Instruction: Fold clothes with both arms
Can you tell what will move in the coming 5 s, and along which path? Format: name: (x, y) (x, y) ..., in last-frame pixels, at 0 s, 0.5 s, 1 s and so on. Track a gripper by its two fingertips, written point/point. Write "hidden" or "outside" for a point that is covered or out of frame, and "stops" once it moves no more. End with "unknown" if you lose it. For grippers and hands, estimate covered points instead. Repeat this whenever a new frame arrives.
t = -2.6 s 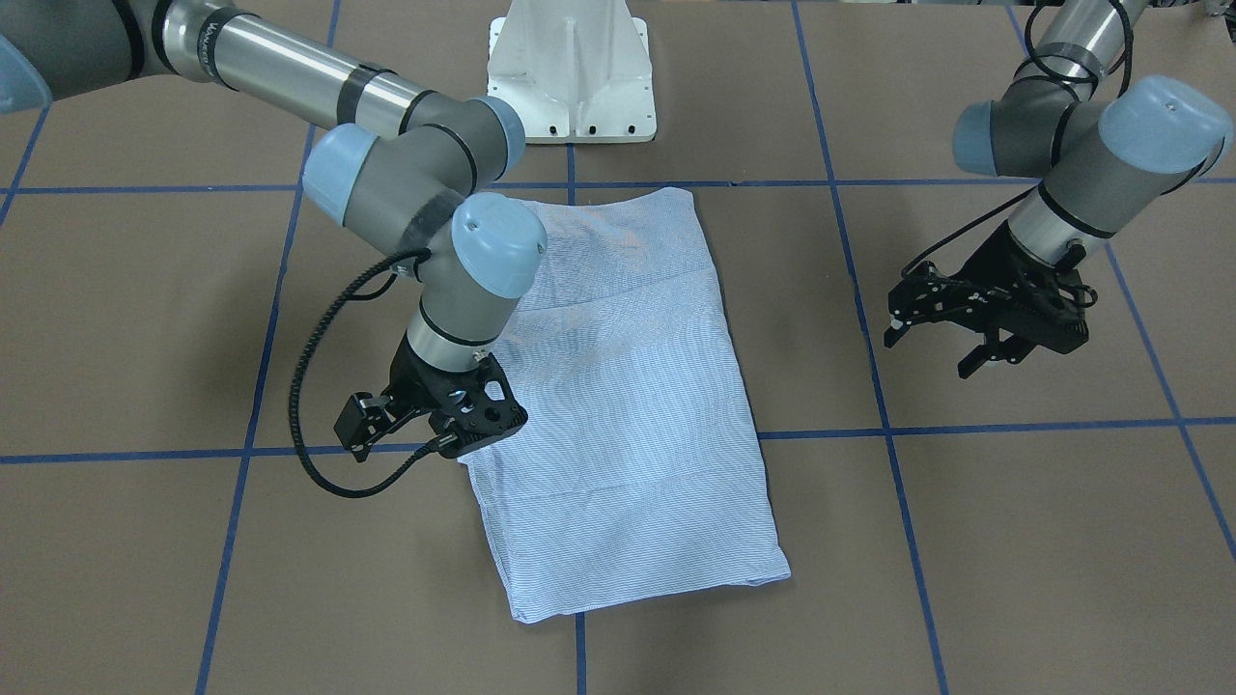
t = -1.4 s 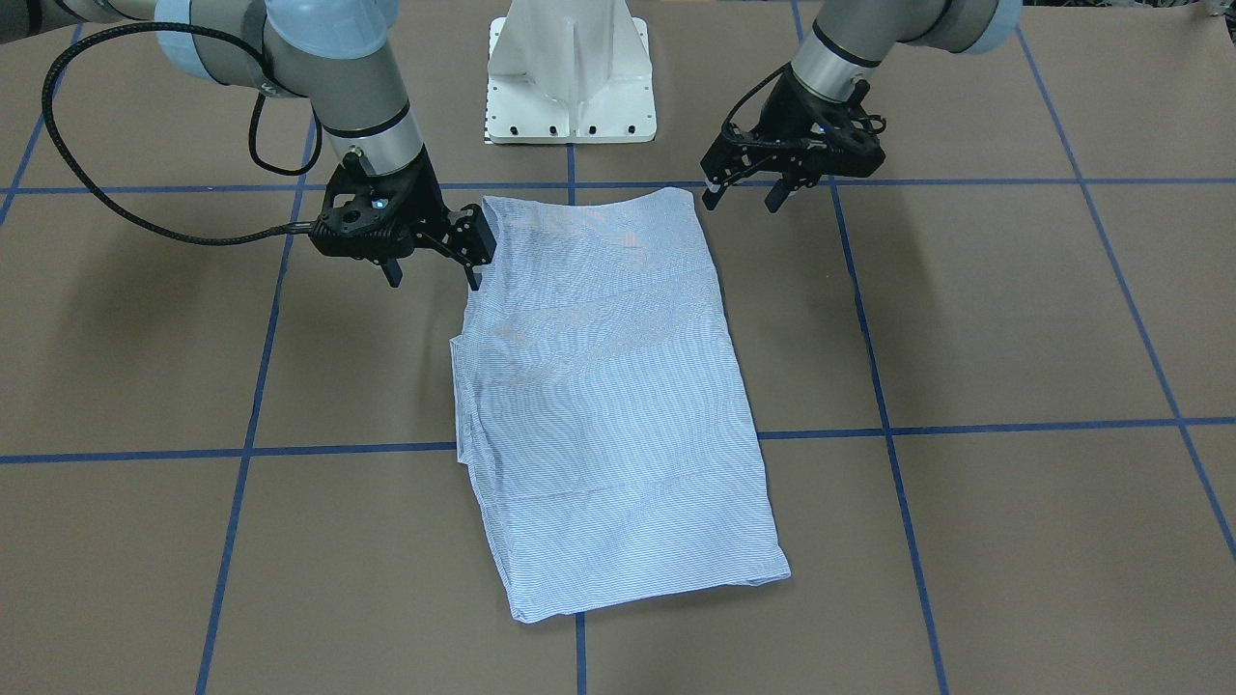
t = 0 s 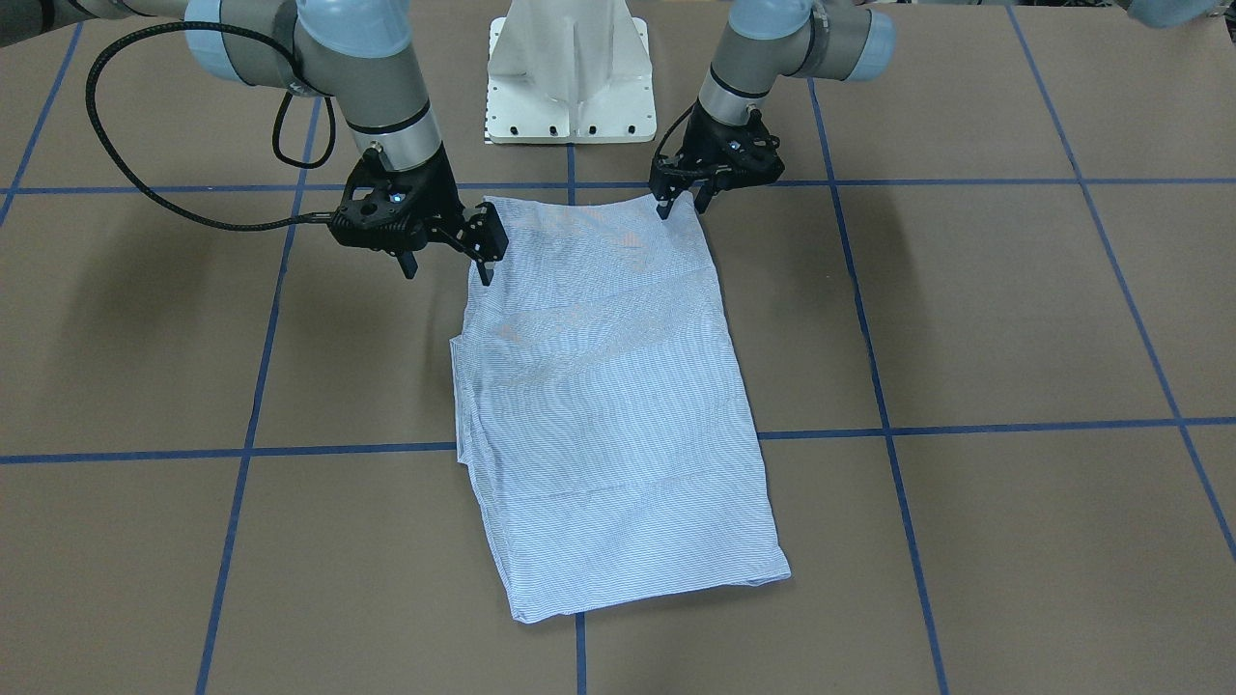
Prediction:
robot's left gripper: (698, 211)/(661, 216) (695, 215)/(665, 220) (681, 219)/(676, 219) (676, 218)/(676, 218) (675, 217)/(674, 217) (674, 215)/(673, 215) stops
robot's right gripper: (486, 282)/(416, 276) (487, 282)/(417, 276) (500, 276)/(434, 265) (533, 265)/(481, 239) (547, 259)/(505, 226) (539, 262)/(500, 227) (533, 258)/(493, 223) (536, 263)/(496, 228) (536, 264)/(507, 235) (527, 255)/(524, 252) (533, 256)/(531, 254)

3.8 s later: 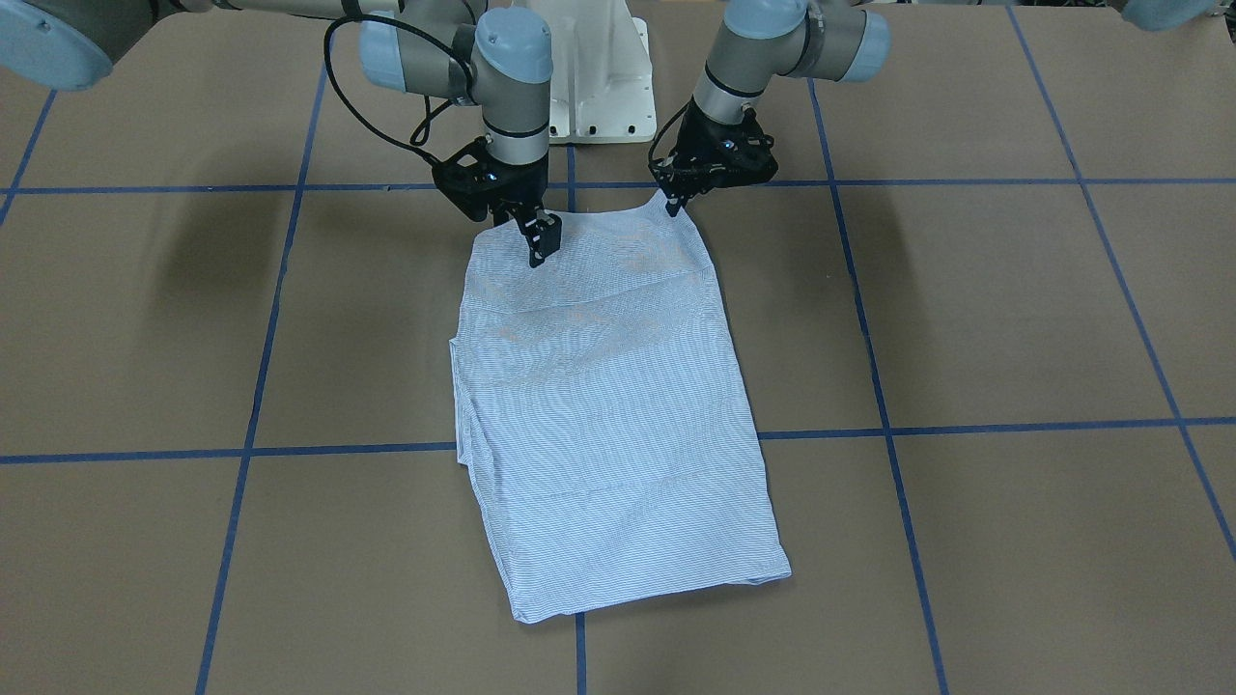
light blue striped shirt: (610, 404) (610, 399) (609, 394) (608, 390) (592, 332) (577, 274) (571, 266) (572, 295) (572, 322) (569, 342) (564, 356)
robot's left gripper: (673, 214)/(672, 214) (673, 213)/(672, 214) (671, 212)/(671, 212) (658, 184)/(657, 184) (640, 100)/(640, 100) (650, 69)/(649, 69) (648, 150)/(647, 150) (684, 230)/(683, 230) (686, 285)/(685, 286) (675, 322)/(673, 323) (705, 342)/(658, 345)
robot's right gripper: (536, 265)/(502, 232) (531, 260)/(517, 246) (531, 255)/(529, 254) (525, 234)/(524, 233) (501, 124)/(499, 122) (492, 92)/(490, 91) (503, 144)/(501, 143) (504, 222)/(502, 221) (508, 301)/(506, 300) (494, 354)/(491, 353) (505, 385)/(485, 375)

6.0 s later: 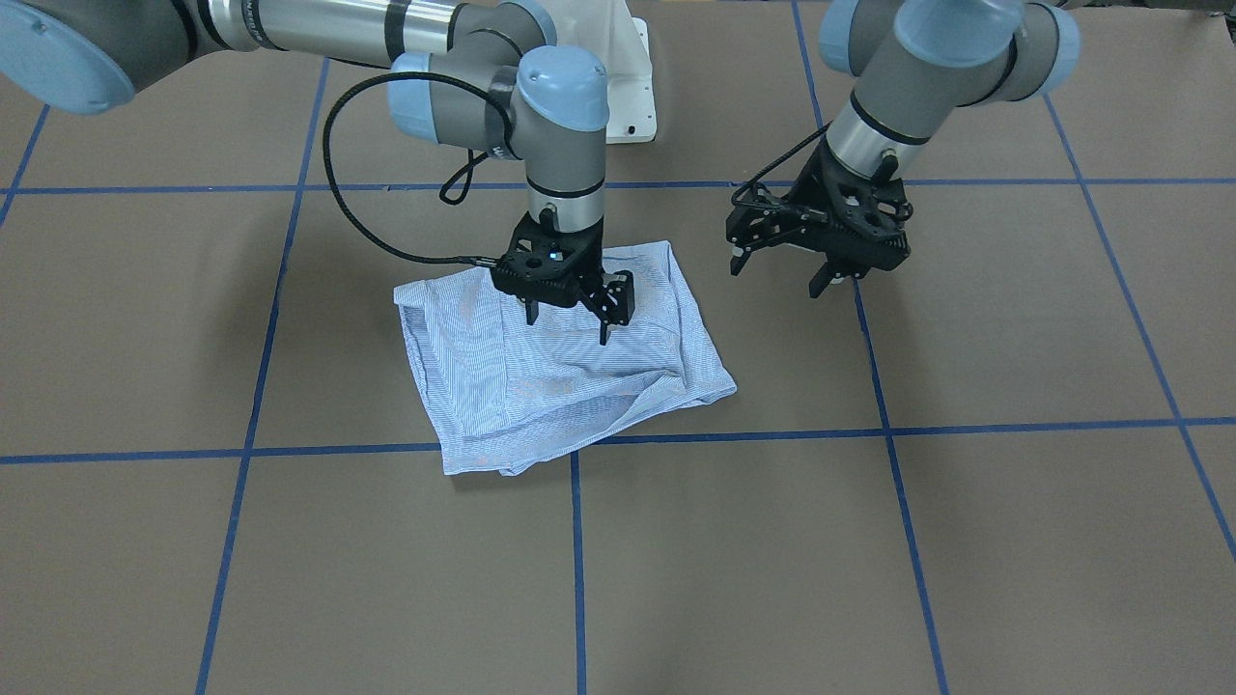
robot's left gripper: (809, 294)/(737, 272) (872, 303)/(798, 276) (886, 304)/(812, 278) (889, 301)/(815, 274) (941, 296)/(865, 269) (1117, 283)/(1029, 256) (1229, 264)/(1134, 240) outside/(1199, 233) outside outside outside
robot's right gripper: (602, 341)/(536, 323) (643, 358)/(575, 347) (661, 397)/(593, 391) (703, 433)/(626, 431) (666, 411)/(586, 408) (353, 363)/(261, 368) outside outside outside outside outside

